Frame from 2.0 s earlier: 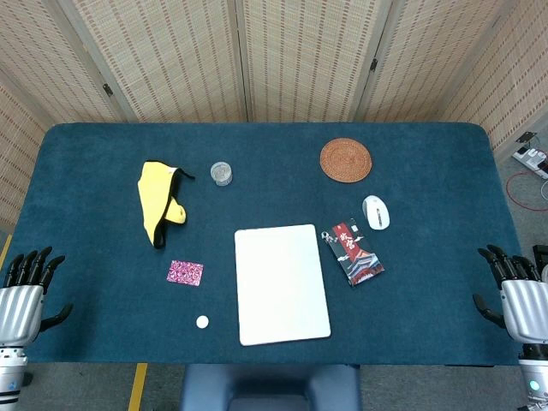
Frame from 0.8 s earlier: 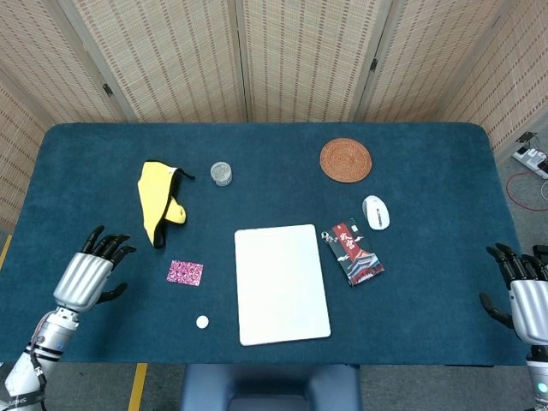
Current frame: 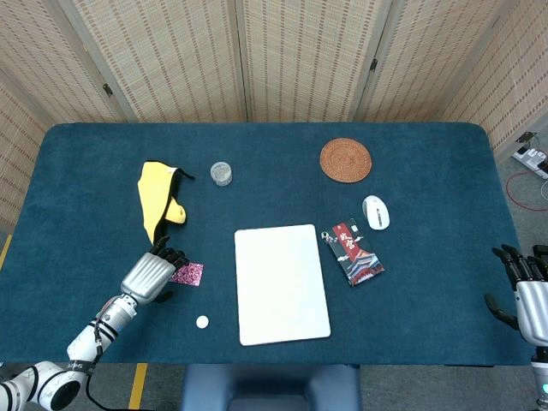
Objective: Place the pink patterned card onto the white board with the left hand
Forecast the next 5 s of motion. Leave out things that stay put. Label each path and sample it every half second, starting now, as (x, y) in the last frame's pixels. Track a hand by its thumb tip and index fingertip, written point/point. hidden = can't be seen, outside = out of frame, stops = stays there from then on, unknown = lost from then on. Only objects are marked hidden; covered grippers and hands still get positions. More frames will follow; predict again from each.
pink patterned card: (185, 273) (185, 273) (185, 273) (185, 273) (185, 273) (187, 273) (198, 273) (228, 278) (256, 286) (262, 289) (263, 289)
left robot hand: (172, 293)/(188, 261) (175, 288)/(189, 259) (175, 284)/(189, 258) (176, 282)/(188, 257) (178, 279)/(191, 257) (180, 279)/(193, 258) (190, 279)/(204, 256) (221, 282)/(237, 262) (249, 288)/(267, 269) (245, 290)/(263, 272) (227, 295)/(239, 280)
right robot hand: (485, 295)/(492, 249) (488, 296)/(494, 250) (489, 297)/(496, 251) (491, 298)/(497, 252) (493, 299)/(501, 253) (494, 300)/(503, 253) (495, 299)/(503, 253) (497, 299)/(507, 254) (501, 301)/(511, 255) (501, 300)/(511, 254) (498, 299)/(506, 253)

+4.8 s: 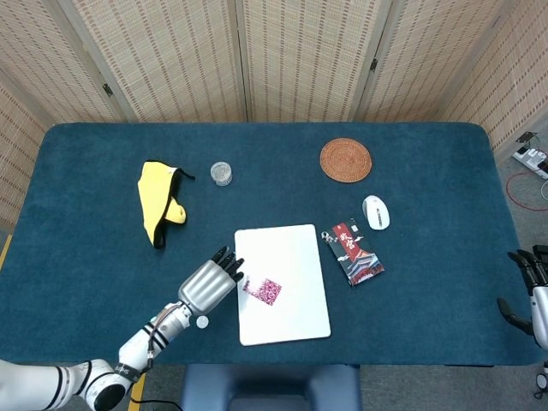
small white disc: (202, 322) hidden hidden (202, 322) (202, 322) (202, 322) (203, 321) hidden hidden hidden (265, 287)
left robot hand: (230, 289)/(243, 275) (224, 304)/(234, 287) (218, 315)/(225, 297) (215, 315)/(223, 296) (215, 314)/(223, 296) (215, 314)/(224, 296) (217, 313)/(225, 295) (243, 296)/(251, 277) (267, 284)/(275, 265) (279, 281)/(288, 262) (267, 280)/(280, 258)
right robot hand: (499, 299)/(508, 253) (496, 299)/(504, 254) (493, 300)/(501, 255) (494, 300)/(502, 255) (493, 300)/(501, 255) (492, 301)/(501, 255) (492, 301)/(501, 255) (496, 301)/(504, 256) (500, 302)/(510, 257) (506, 303)/(518, 258) (509, 303)/(520, 258)

